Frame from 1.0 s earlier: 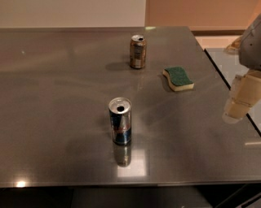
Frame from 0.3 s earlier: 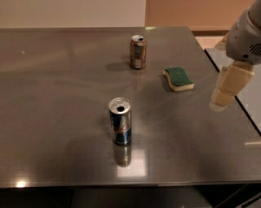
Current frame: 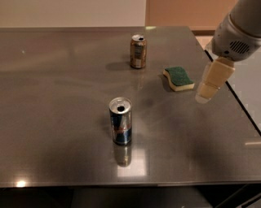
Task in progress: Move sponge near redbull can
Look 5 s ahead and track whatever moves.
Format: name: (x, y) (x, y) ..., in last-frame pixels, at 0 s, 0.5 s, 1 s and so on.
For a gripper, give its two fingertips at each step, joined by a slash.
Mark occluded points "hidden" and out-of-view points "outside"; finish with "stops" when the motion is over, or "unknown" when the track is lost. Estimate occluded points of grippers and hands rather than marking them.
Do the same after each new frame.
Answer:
green and yellow sponge: (178, 79) (178, 79) (178, 79) (178, 79) (178, 79) (178, 79) (177, 80) (174, 83) (170, 86) (162, 97) (156, 106)
robot gripper with tan fingers: (201, 100)/(206, 48) (185, 95)/(196, 52) (174, 93)/(188, 57) (174, 94)/(188, 60) (174, 94)/(188, 64) (174, 93)/(186, 70) (175, 91)/(182, 80) (174, 95)/(180, 84) (172, 99)/(179, 87) (168, 111)/(174, 98) (164, 121)/(170, 106)

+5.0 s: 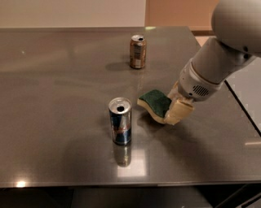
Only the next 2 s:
green and yellow sponge: (156, 106) (151, 113) (149, 118) (148, 121) (146, 125)
robot gripper with tan fingers: (164, 121)/(170, 106) (161, 129)/(166, 111) (161, 136)/(164, 108) (163, 144)/(163, 101) (164, 152)/(163, 93)

